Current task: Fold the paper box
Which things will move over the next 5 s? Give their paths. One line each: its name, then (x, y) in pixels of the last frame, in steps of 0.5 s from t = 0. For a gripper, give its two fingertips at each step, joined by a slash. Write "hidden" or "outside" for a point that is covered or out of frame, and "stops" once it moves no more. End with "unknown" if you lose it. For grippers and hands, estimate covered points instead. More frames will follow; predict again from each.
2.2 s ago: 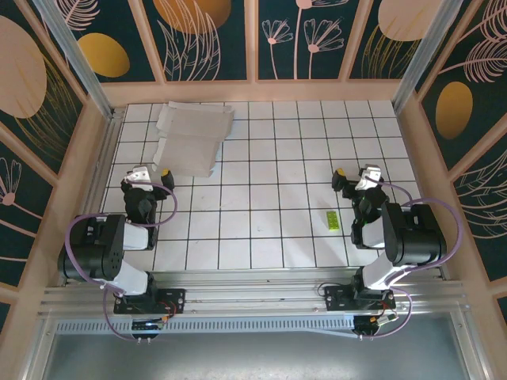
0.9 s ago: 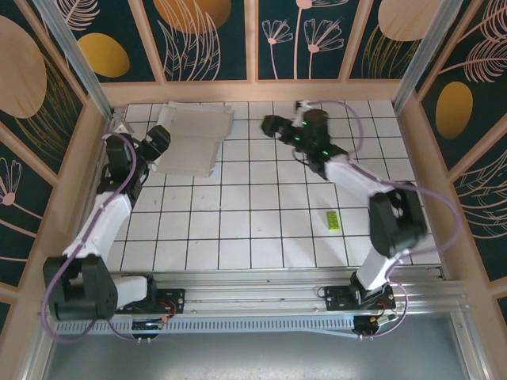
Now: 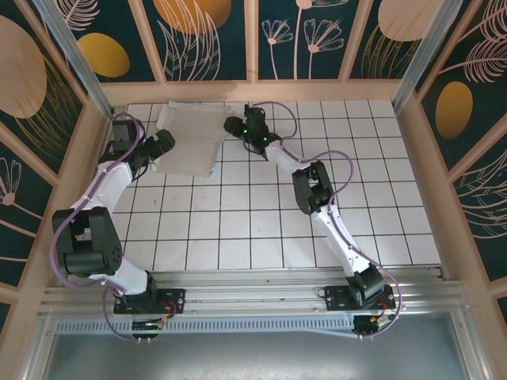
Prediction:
white and blue paper box: (193, 139) (193, 140) (219, 152) (246, 163) (251, 176) (251, 176) (252, 171) (253, 169) (252, 173) (252, 173) (256, 176)
robot's left gripper: (146, 154)/(168, 140) (147, 152)/(169, 139) (156, 146)/(178, 136) (173, 146)/(189, 139) (205, 165)/(215, 161) (216, 166)/(219, 165) (217, 153)/(217, 153) (218, 138)/(218, 138) (218, 144)/(218, 144) (214, 135)/(221, 142) (192, 123)/(204, 114)
robot's right gripper: (227, 123)/(235, 126) (231, 124)/(231, 124) (252, 121)/(253, 122) (281, 128)/(281, 128) (287, 144)/(287, 144) (287, 144)/(287, 144) (285, 132)/(308, 127) (276, 142)/(284, 126) (270, 143)/(272, 137) (270, 138)/(270, 138) (265, 147)/(265, 147)

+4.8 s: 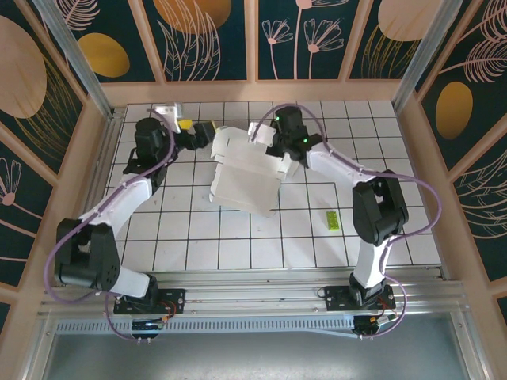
white and blue paper box: (251, 169) (262, 186) (262, 183) (263, 182) (266, 181) (267, 181) (267, 181) (266, 182) (262, 177) (255, 166) (257, 164)
robot's left gripper: (192, 122)/(213, 123) (209, 144)/(213, 135) (225, 148)/(229, 143) (228, 154)/(232, 149) (233, 155)/(238, 148) (222, 157)/(232, 151) (221, 157)/(234, 152) (220, 162)/(233, 157) (217, 161)/(232, 155) (222, 140)/(229, 132) (236, 137)/(239, 125)
robot's right gripper: (266, 137)/(266, 137) (271, 151)/(271, 150) (266, 150)/(266, 149) (265, 151)/(266, 149) (265, 154)/(265, 152) (261, 138)/(268, 125) (270, 139)/(281, 130) (269, 149)/(279, 142) (275, 146)/(275, 146) (273, 134)/(273, 133) (270, 131)/(270, 131)

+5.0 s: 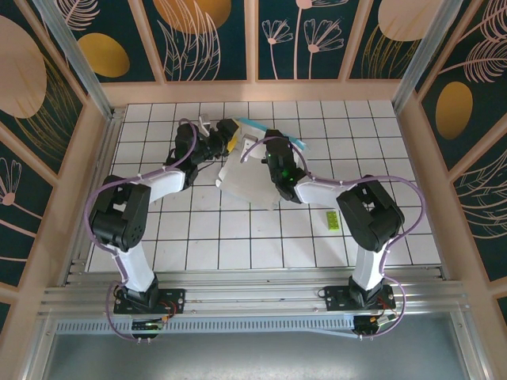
white and blue paper box: (257, 164) (256, 165) (259, 162) (262, 159) (262, 162) (263, 162) (263, 158) (261, 151) (260, 146) stops
robot's left gripper: (236, 137)/(239, 125) (244, 131)/(244, 125) (247, 131)/(247, 129) (247, 134)/(247, 133) (247, 138)/(247, 136) (247, 140)/(248, 137) (247, 143)/(247, 141) (246, 143)/(247, 142) (246, 142)/(246, 141) (247, 143)/(247, 142) (244, 145)/(247, 131)
robot's right gripper: (270, 131)/(271, 131) (264, 134)/(264, 134) (264, 141)/(264, 141) (244, 147)/(254, 129) (248, 146)/(263, 132) (258, 157)/(265, 145) (260, 146)/(269, 130) (258, 148)/(265, 133) (257, 146)/(261, 137) (259, 147)/(261, 140) (260, 142)/(260, 142)

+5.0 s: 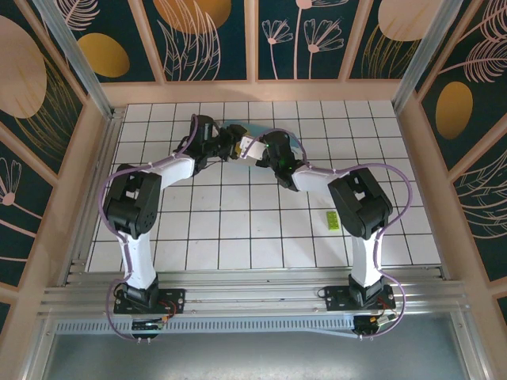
white and blue paper box: (261, 146) (261, 156) (260, 161) (259, 167) (258, 168) (249, 149) (250, 170) (250, 172) stops
robot's left gripper: (245, 145)/(248, 134) (210, 100)/(225, 96) (234, 134)/(242, 136) (241, 143)/(245, 143) (236, 140)/(242, 139) (196, 132)/(206, 131) (215, 141)/(224, 140) (223, 153)/(231, 154) (228, 151)/(232, 152) (227, 148)/(230, 149) (234, 148)/(241, 151)
robot's right gripper: (260, 142)/(260, 141) (269, 136)/(269, 136) (265, 149)/(265, 149) (265, 148)/(266, 147) (265, 146)/(265, 146) (269, 121)/(269, 121) (274, 142)/(274, 142) stops

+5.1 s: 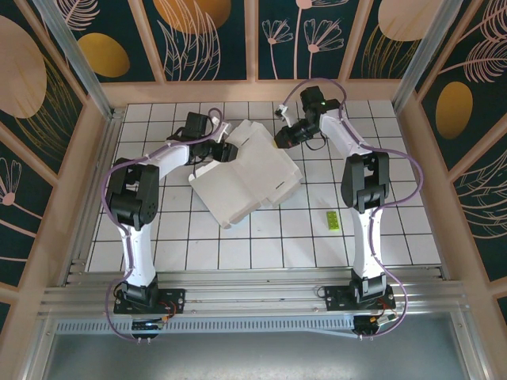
white and blue paper box: (246, 173) (246, 173) (246, 173) (248, 175) (250, 179) (250, 182) (255, 184) (268, 188) (271, 182) stops
robot's left gripper: (227, 149)/(236, 152) (223, 144)/(231, 147) (227, 152)/(232, 154) (230, 154)/(231, 154) (235, 162)/(237, 163) (244, 162)/(249, 167) (211, 134)/(222, 138) (218, 145)/(224, 147) (230, 152)/(234, 154) (242, 155)/(245, 159) (242, 153)/(247, 159)

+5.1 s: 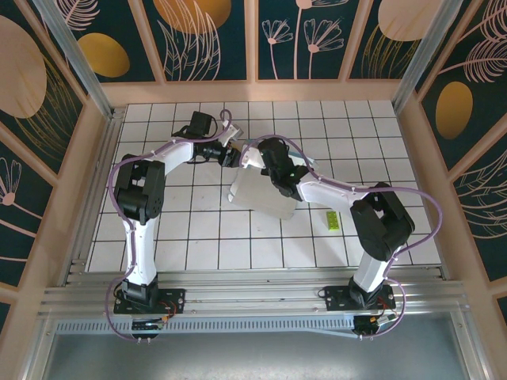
white and blue paper box: (270, 179) (274, 183) (274, 183) (271, 185) (268, 186) (268, 186) (268, 186) (267, 186) (264, 185) (262, 184) (260, 184)
robot's left gripper: (242, 154)/(247, 160) (243, 159)/(247, 164) (247, 158)/(250, 163) (249, 156)/(253, 160) (251, 155)/(254, 158) (251, 155)/(255, 158) (252, 155)/(255, 158) (252, 155)/(255, 158) (252, 155)/(256, 158) (255, 154)/(258, 157) (260, 151)/(260, 152)
robot's right gripper: (270, 148)/(270, 148) (272, 154)/(272, 153) (271, 159)/(273, 153) (271, 160)/(272, 154) (263, 169)/(269, 154) (267, 141)/(283, 127) (281, 139)/(292, 142) (277, 151)/(284, 154) (275, 157)/(280, 159) stops

